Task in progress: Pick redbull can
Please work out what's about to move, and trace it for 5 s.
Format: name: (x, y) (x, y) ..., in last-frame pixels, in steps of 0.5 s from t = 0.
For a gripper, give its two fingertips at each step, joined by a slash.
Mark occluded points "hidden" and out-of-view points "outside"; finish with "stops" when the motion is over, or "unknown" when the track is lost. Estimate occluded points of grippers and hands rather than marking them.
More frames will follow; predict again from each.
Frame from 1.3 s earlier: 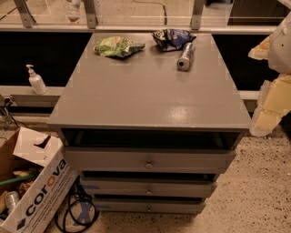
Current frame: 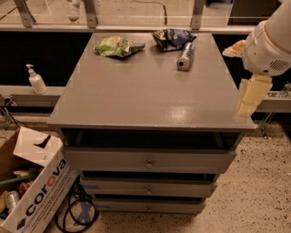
robot gripper: (223, 54)/(240, 120) (210, 50)/(236, 109) (204, 48)/(236, 104) (204, 48)/(236, 104) (204, 47)/(237, 103) (192, 40)/(231, 88) (181, 37)/(227, 77) (172, 38)/(223, 70) (169, 40)/(220, 62) (167, 40)/(218, 56) (166, 41)/(216, 56)

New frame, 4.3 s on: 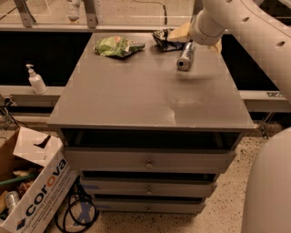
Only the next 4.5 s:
silver Red Bull can: (186, 56) (186, 56) (186, 56) (186, 56) (186, 56) (186, 56) (186, 56) (186, 54) (187, 51) (187, 50)
robot gripper: (167, 40)/(219, 56) (166, 41)/(216, 56) (165, 42)/(214, 56) (166, 44)/(214, 58) (167, 47)/(215, 60) (170, 51)/(211, 62) (177, 56)/(201, 63) (177, 54)/(198, 61) (178, 51)/(196, 59) (178, 49)/(195, 58)

